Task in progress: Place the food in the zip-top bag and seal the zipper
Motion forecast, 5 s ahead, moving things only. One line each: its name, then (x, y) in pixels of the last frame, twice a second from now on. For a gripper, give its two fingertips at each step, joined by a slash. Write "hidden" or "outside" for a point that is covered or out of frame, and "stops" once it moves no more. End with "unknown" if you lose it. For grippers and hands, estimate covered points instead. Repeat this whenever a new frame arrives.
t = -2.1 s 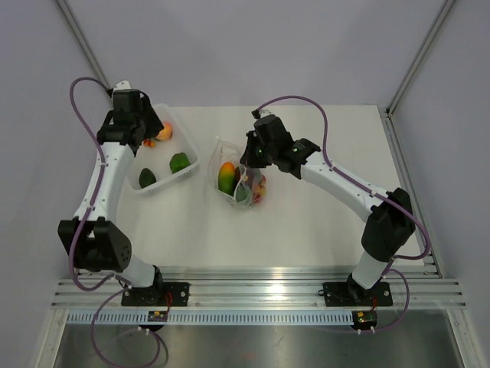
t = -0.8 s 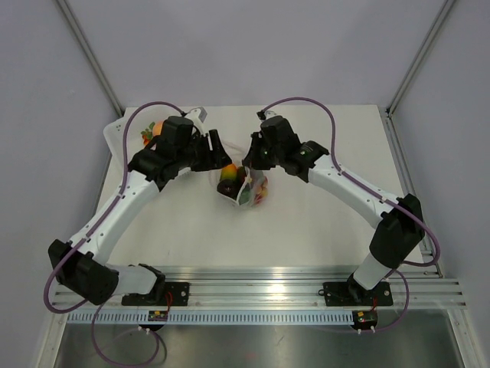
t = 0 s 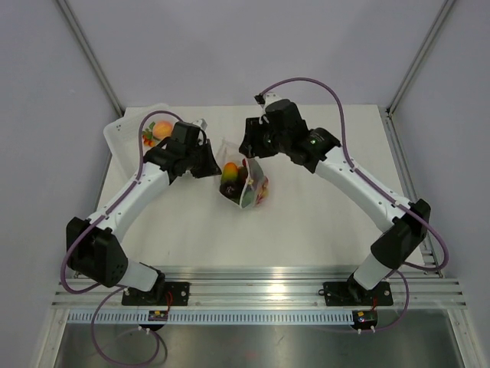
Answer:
clear polka-dot zip-top bag: (241, 176) (240, 173) (237, 172) (236, 173) (232, 173) (232, 173) (238, 173) (243, 174) stops
dark purple round fruit: (229, 190) (232, 192) (232, 194) (233, 195) (231, 195) (232, 195) (237, 196) (242, 196) stops
robot's left gripper: (221, 172)/(221, 172) (228, 156)/(228, 156) (229, 156)/(229, 156) (226, 157)/(226, 157) (212, 159)/(232, 152) (189, 145)/(214, 148) (194, 154)/(215, 167) (205, 134)/(217, 152) (196, 139)/(203, 155) (206, 135)/(211, 152) (217, 147)/(219, 161)
robot's right gripper: (241, 150)/(253, 148) (251, 196)/(269, 182) (250, 192)/(269, 184) (250, 171)/(256, 169) (250, 162)/(250, 162) (251, 171)/(251, 171) (264, 175)/(264, 175) (272, 167)/(272, 167) (270, 168)/(270, 168) stops

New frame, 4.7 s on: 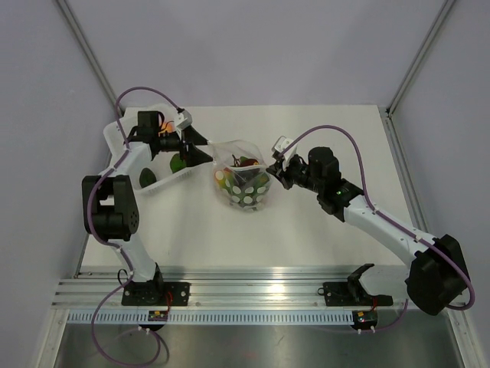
robot's left gripper: (210, 143)/(213, 158) (220, 154)/(220, 157) (219, 162)/(219, 162) stops
robot's right gripper: (267, 168)/(267, 168) (268, 168)/(268, 168) (264, 161)/(270, 152) (232, 154)/(234, 143) (215, 172)/(214, 162) (212, 162)/(212, 152) (211, 160)/(211, 151) (211, 150)/(211, 140) (211, 158)/(211, 148) (210, 157)/(209, 152) (211, 155)/(211, 155)

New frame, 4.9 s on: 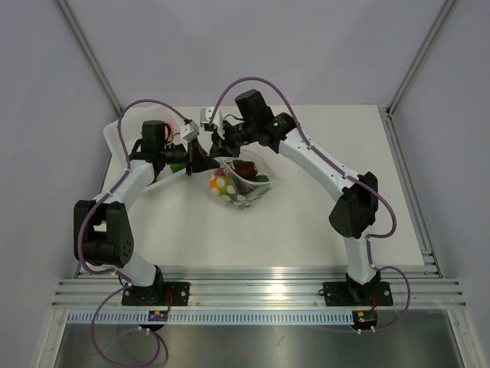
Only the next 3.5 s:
clear polka-dot zip-top bag: (243, 179) (241, 184) (242, 189) (241, 185) (247, 180) (271, 155) (318, 181) (335, 190)
robot's left gripper: (220, 164)/(220, 164) (219, 163)/(219, 163) (219, 162)/(219, 162) (215, 157)/(215, 157) (220, 157)/(220, 157) (239, 119)/(243, 125) (214, 87)/(233, 102) (202, 147)/(222, 148)
robot's right gripper: (210, 154)/(210, 154) (227, 163)/(227, 163) (255, 179)/(255, 179) (275, 190)/(275, 190) (282, 196)/(282, 196) (304, 144)/(304, 144) (302, 174)/(316, 165) (307, 156)/(335, 155)

